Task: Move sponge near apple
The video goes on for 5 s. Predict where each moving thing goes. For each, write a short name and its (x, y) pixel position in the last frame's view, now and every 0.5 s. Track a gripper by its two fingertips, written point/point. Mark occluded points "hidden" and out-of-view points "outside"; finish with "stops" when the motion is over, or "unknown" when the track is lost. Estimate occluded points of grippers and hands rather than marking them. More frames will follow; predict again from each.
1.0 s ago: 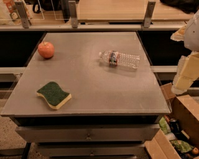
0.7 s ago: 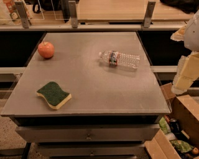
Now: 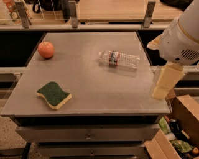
robot gripper: (155, 100)/(148, 47) (130, 109)/(122, 56) (105, 114)/(100, 61) (87, 117)/(85, 65) (82, 117)/(81, 66) (76, 117)/(77, 67) (71, 114)/(74, 67) (67, 112)/(72, 68) (64, 113)/(71, 72) (60, 114)/(65, 73) (56, 111)/(59, 78)

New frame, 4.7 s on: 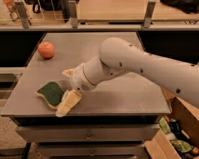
green and yellow sponge: (54, 95) (52, 94) (51, 94) (50, 92) (51, 84) (51, 76) (50, 68) (51, 66) (49, 65) (48, 64) (48, 64)
robot gripper: (59, 115)/(63, 73) (55, 109)/(57, 80) (52, 107)/(55, 84) (52, 104)/(54, 82) (53, 97)/(55, 74) (53, 88)/(54, 66) (53, 79)/(54, 59) (53, 76)/(54, 57) (52, 75)/(52, 57) (50, 74)/(51, 56) (49, 73)/(51, 56)

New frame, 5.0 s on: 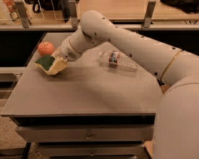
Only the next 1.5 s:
robot gripper: (49, 73)/(51, 56) (50, 75)/(53, 52) (50, 77)/(55, 49) (51, 79)/(56, 46)

